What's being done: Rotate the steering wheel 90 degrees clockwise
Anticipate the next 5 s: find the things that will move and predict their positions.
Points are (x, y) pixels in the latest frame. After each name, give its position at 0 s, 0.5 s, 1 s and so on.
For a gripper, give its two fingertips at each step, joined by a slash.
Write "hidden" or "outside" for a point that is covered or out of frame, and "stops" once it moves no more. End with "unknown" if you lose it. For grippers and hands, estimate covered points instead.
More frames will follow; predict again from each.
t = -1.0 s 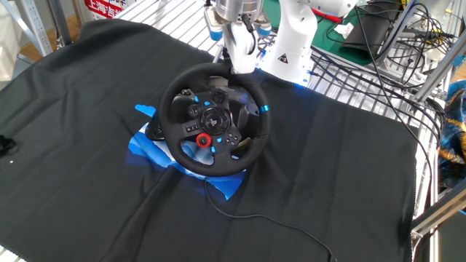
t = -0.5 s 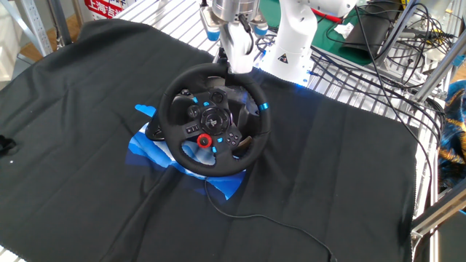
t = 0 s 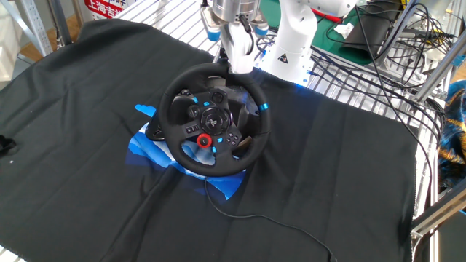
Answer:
gripper: (224, 71)/(229, 84) (226, 71)/(231, 84) (236, 70)/(241, 83) (242, 75)/(246, 87) (242, 77)/(246, 89) (243, 78)/(247, 91) (252, 82)/(255, 94) (253, 88)/(256, 100) (255, 92)/(258, 104) (257, 95)/(259, 107) (257, 98)/(259, 110)

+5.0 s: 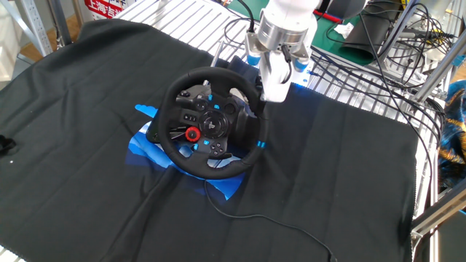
gripper: (256, 98)/(259, 110) (256, 100)/(258, 112) (256, 100)/(258, 112) (257, 100)/(258, 112) (257, 100)/(258, 112) (258, 96)/(260, 115) (266, 88)/(270, 111) (267, 80)/(276, 104) (263, 69)/(280, 93) stops

